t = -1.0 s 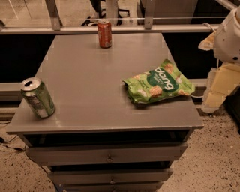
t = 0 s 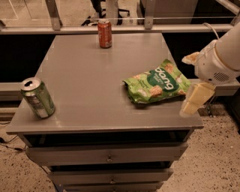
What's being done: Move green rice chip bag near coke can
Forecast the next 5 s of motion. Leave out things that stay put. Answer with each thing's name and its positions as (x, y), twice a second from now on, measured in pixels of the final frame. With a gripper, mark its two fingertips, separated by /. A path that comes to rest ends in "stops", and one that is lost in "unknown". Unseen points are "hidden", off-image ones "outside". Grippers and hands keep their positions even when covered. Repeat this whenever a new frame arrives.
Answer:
green rice chip bag: (159, 83) (159, 83) (159, 83) (156, 82) (155, 80) (161, 72) (156, 65) (149, 53) (143, 39) (142, 35) (140, 34)
robot gripper with yellow fingers: (184, 114)/(183, 60) (166, 113)/(169, 65) (154, 109)/(158, 69) (152, 98)/(155, 72) (153, 91)/(155, 71) (160, 83)/(162, 62) (155, 75)/(157, 55) (149, 63)/(151, 44) (144, 47)/(146, 30) (142, 44)/(144, 27) (139, 43)/(141, 27)

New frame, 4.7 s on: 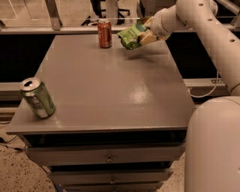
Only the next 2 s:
green rice chip bag: (142, 34) (139, 34) (137, 35) (136, 37) (134, 38)
robot gripper with yellow fingers: (141, 43)/(143, 26) (138, 43)/(140, 27) (137, 46)/(141, 24) (136, 50)/(143, 19) (136, 54)/(144, 15)

